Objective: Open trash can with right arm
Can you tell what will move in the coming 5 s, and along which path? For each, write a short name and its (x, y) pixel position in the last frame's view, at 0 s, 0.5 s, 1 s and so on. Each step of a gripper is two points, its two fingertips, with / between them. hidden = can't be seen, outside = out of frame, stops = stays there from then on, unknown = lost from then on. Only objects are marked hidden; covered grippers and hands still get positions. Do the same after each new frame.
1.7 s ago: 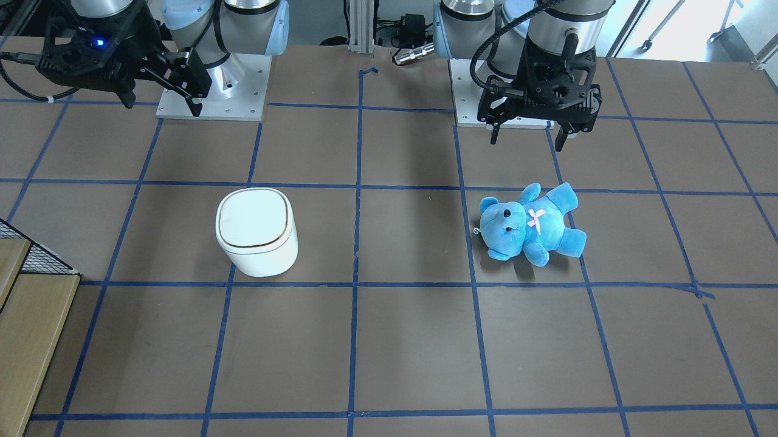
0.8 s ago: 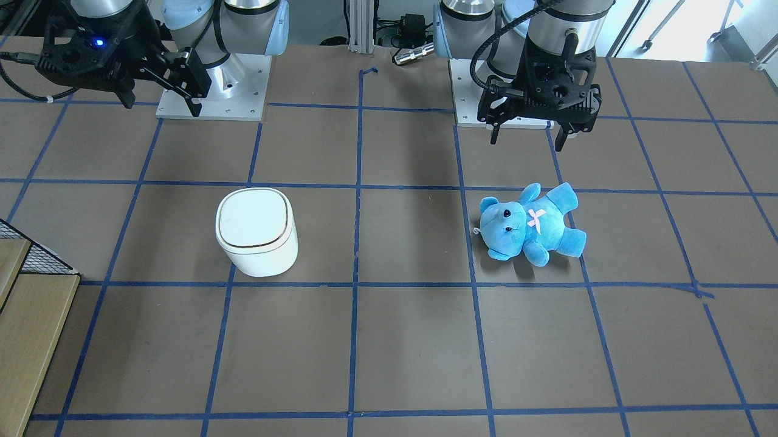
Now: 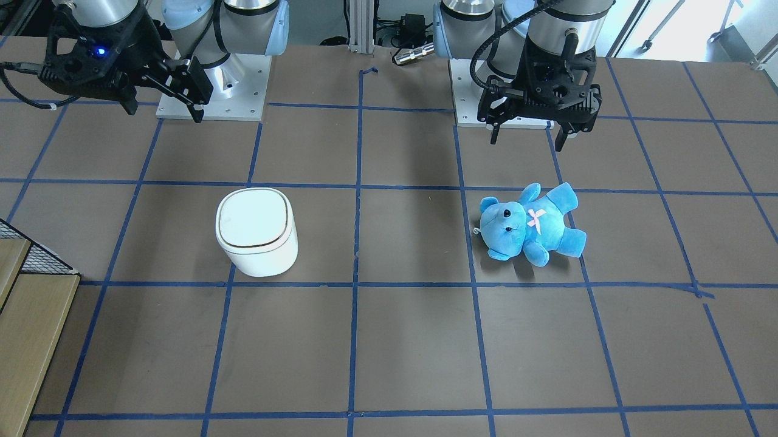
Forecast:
robot's right gripper: (197, 118)/(136, 109) (196, 120)/(135, 111) (197, 119)/(137, 111) (200, 119)/(139, 112) (202, 119)/(142, 112) (202, 120)/(141, 112) (200, 128)/(144, 122) (186, 141)/(172, 139) (186, 161)/(185, 161) (205, 185)/(204, 185) (219, 199)/(218, 199)

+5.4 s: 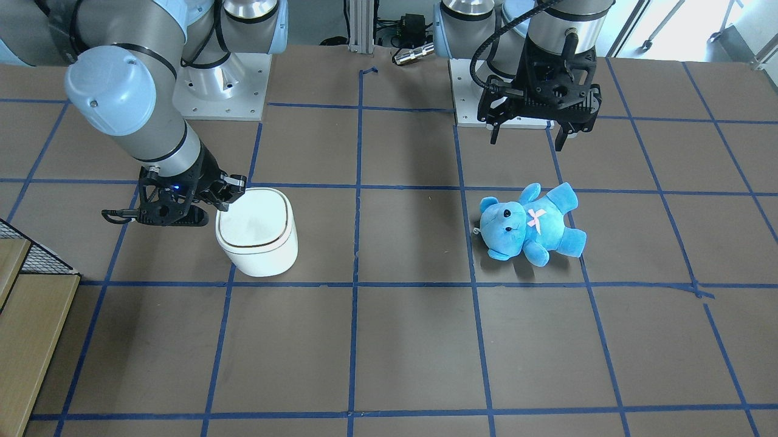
robot's right gripper: (223, 205)/(222, 204) (227, 210)/(226, 210) (228, 212)/(228, 212) (229, 213)/(228, 213) (229, 214)/(229, 214) (228, 215)/(228, 215) (221, 211)/(209, 210) (220, 196)/(169, 194) (206, 162)/(145, 157) (215, 151)/(155, 147) (216, 150)/(156, 146)

